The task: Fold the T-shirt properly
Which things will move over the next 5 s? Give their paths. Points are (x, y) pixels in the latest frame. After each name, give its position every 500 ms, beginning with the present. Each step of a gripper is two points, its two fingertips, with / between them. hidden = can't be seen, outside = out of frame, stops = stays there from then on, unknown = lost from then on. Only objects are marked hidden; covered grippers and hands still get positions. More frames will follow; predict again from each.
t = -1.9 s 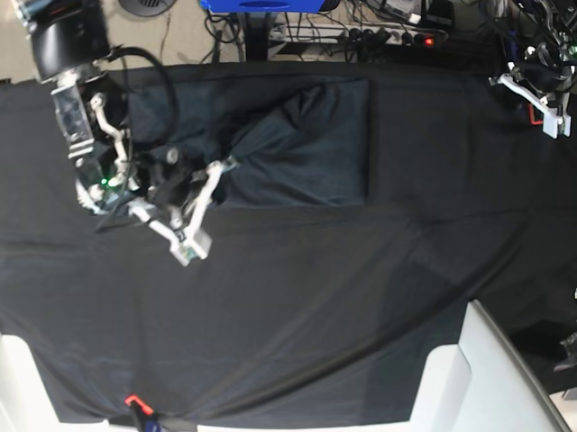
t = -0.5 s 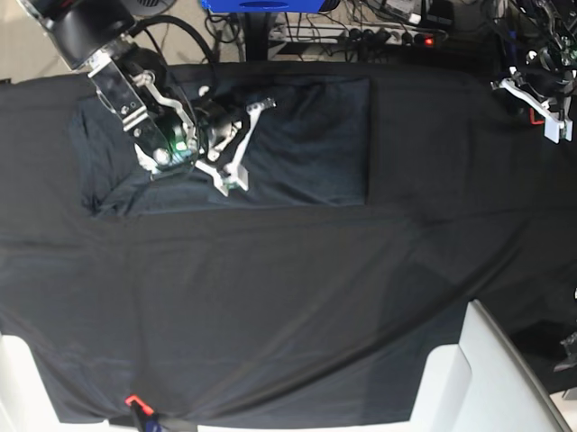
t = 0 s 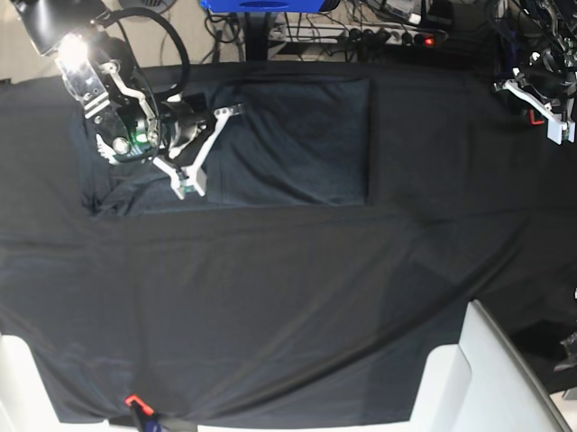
dark navy T-shirt: (227, 145) (227, 145) (227, 145) (227, 145) (229, 145) (234, 145) (239, 145) (245, 144) (252, 143) (277, 143) (299, 142)
robot's left gripper: (515, 113)/(515, 113) (514, 116)/(514, 116) (514, 116)/(514, 116) (513, 115)/(513, 115) (513, 116)/(513, 116) (512, 115)/(512, 115) (511, 115)/(511, 115) (513, 108)/(513, 108) (532, 92)/(532, 92) (528, 89)/(528, 89) (521, 81)/(521, 81)
robot's right gripper: (207, 128)/(207, 128) (145, 220)/(145, 220) (82, 202)/(55, 195) (83, 176)/(59, 161) (137, 171)/(112, 162) (160, 167)/(138, 160) (160, 160)/(144, 155) (169, 150)/(166, 149) (179, 151)/(177, 151) (245, 150)/(244, 151) (281, 159)/(279, 160)

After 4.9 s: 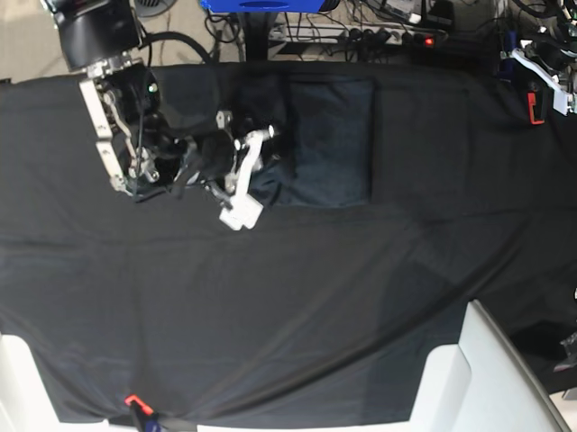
dark navy T-shirt: (298, 142) (304, 142) (310, 142) stops
robot's left gripper: (523, 86)/(523, 86) (521, 84)/(521, 84) (522, 86)/(521, 86) (511, 87)/(511, 87) (500, 87)/(500, 87) (502, 93)/(502, 93) stops
robot's right gripper: (289, 153)/(287, 154) (304, 149)/(302, 150) (317, 147)/(315, 148) (322, 150)/(306, 155) (355, 142)/(329, 156) (368, 126)/(345, 145) (382, 131)/(360, 152) (386, 126)/(366, 148) (371, 141)/(346, 158) (393, 136)/(368, 155) (413, 136)/(390, 154)

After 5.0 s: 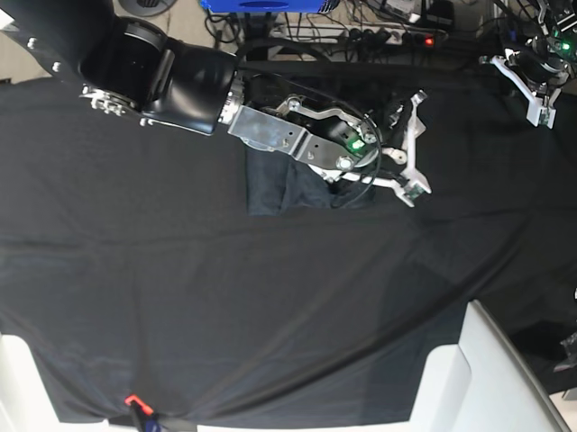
robot's right gripper: (413, 136)/(390, 154) (434, 157)/(407, 174) (281, 184)/(281, 184) (281, 159)/(280, 159) (283, 156)/(282, 156) (313, 178)/(313, 178) (324, 233)/(324, 233) (313, 210)/(312, 210) (318, 178)/(318, 178) (334, 201)/(334, 201) (335, 190)/(334, 190)

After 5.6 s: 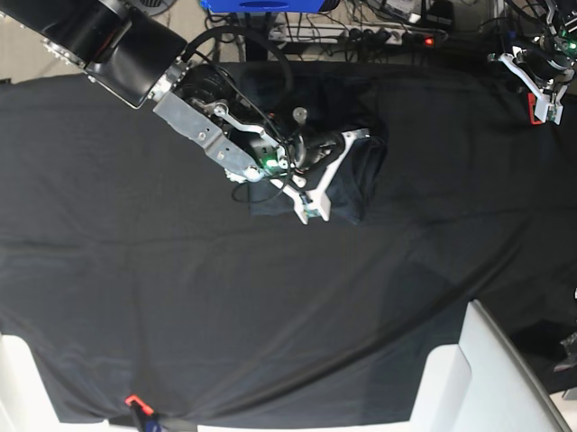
robot's left gripper: (513, 91)/(513, 91) (520, 123)/(520, 123) (515, 137)/(515, 137) (526, 81)/(525, 81) (525, 84)/(525, 84) (524, 84)/(524, 84) (526, 92)/(525, 92) stops
robot's right gripper: (326, 154)/(326, 154) (371, 116)/(371, 116) (389, 126)/(389, 127) (338, 213)/(338, 213) (275, 196)/(275, 196) (266, 205)/(266, 205) (257, 123)/(257, 123) (231, 124)/(231, 124) (269, 106)/(268, 106) (241, 94)/(241, 94) (301, 114)/(301, 114)

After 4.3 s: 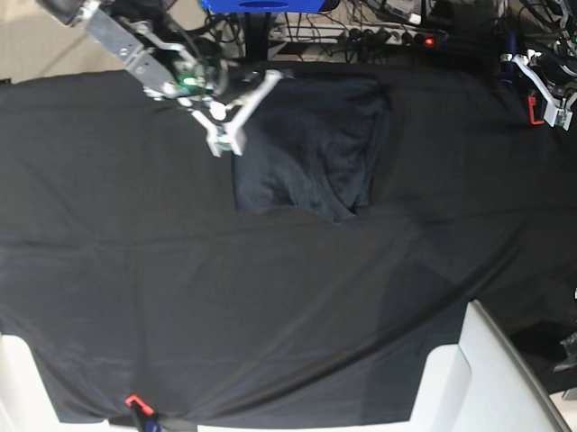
robot's left gripper: (526, 94)/(525, 94) (526, 94)/(526, 94) (528, 95)/(528, 95) (526, 94)/(526, 94) (526, 94)/(526, 94) (518, 105)/(518, 105) (493, 143)/(493, 143) (444, 161)/(416, 160) (406, 151)/(372, 152) (379, 152)/(345, 153) (356, 150)/(338, 152)
robot's right gripper: (248, 98)/(248, 98) (270, 94)/(270, 94) (352, 113)/(351, 113) (363, 124)/(363, 124) (343, 111)/(342, 112) (343, 89)/(343, 89) (333, 172)/(333, 172) (212, 190)/(212, 190) (214, 175)/(214, 175) stops

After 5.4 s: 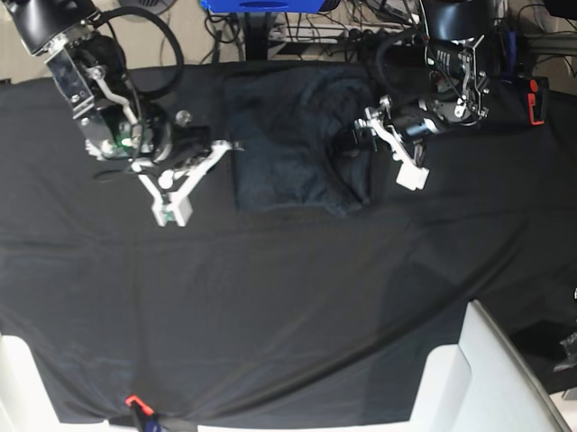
dark navy T-shirt: (301, 137) (312, 138) (320, 135) (317, 165) (316, 165) (311, 163) (307, 160) (305, 159) (303, 165) (304, 170) (304, 170)
robot's left gripper: (344, 149)/(341, 149) (351, 154)/(347, 152) (357, 159)/(356, 154) (349, 207)/(348, 201) (336, 213)/(336, 207) (302, 209)/(304, 203) (287, 207)/(289, 202) (294, 205)/(296, 200) (285, 223)/(293, 195) (286, 281)/(300, 222) (307, 298)/(315, 236)
robot's right gripper: (205, 172)/(205, 172) (195, 180)/(195, 180) (190, 182)/(189, 182) (172, 193)/(171, 193) (142, 187)/(142, 187) (119, 195)/(119, 194) (117, 189)/(117, 189) stops

